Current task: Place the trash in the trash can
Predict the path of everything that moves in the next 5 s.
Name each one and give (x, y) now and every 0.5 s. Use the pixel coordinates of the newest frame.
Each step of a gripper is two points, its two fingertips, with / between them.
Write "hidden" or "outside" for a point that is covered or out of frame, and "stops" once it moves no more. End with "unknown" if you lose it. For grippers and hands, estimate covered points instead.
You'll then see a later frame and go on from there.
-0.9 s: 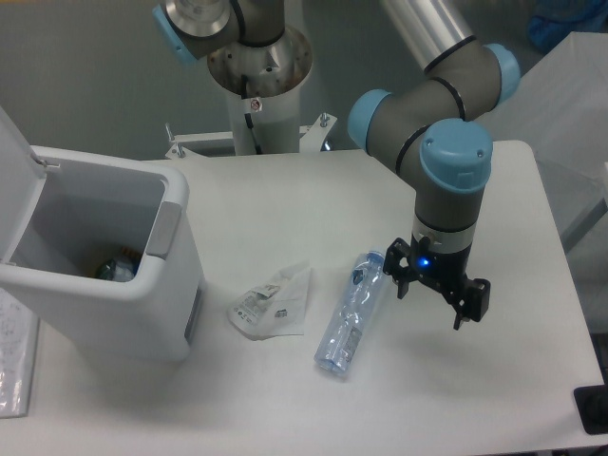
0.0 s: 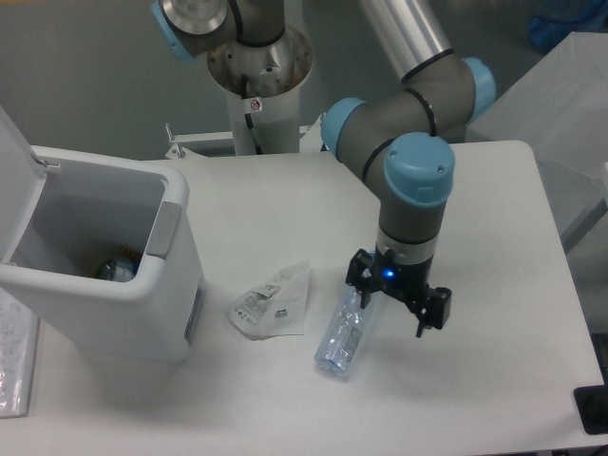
clear plastic bottle: (351, 313) (351, 313) (351, 313) (351, 313) (351, 313) (354, 315) (357, 322) (342, 338) (274, 331) (192, 279) (116, 214)
gripper: (420, 332)/(368, 306) (379, 340)/(331, 312) (370, 359)/(324, 332) (354, 356)/(309, 329) (357, 356)/(312, 332) (354, 361)/(323, 345) (357, 369)/(327, 355) (361, 388)/(323, 375) (305, 383)/(259, 360) (197, 318)/(152, 273) (130, 235)/(94, 180)

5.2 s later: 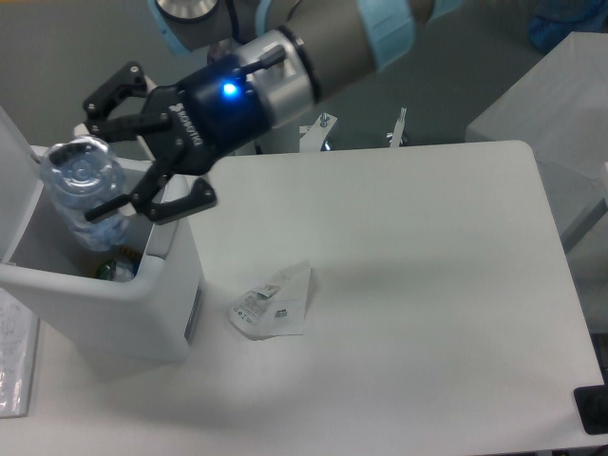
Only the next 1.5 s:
clear plastic bottle: (88, 194) (81, 206) (100, 236) (97, 241)
gripper: (93, 218)/(60, 164) (70, 204)/(45, 150) (87, 216)/(56, 149) (279, 313)/(221, 271)

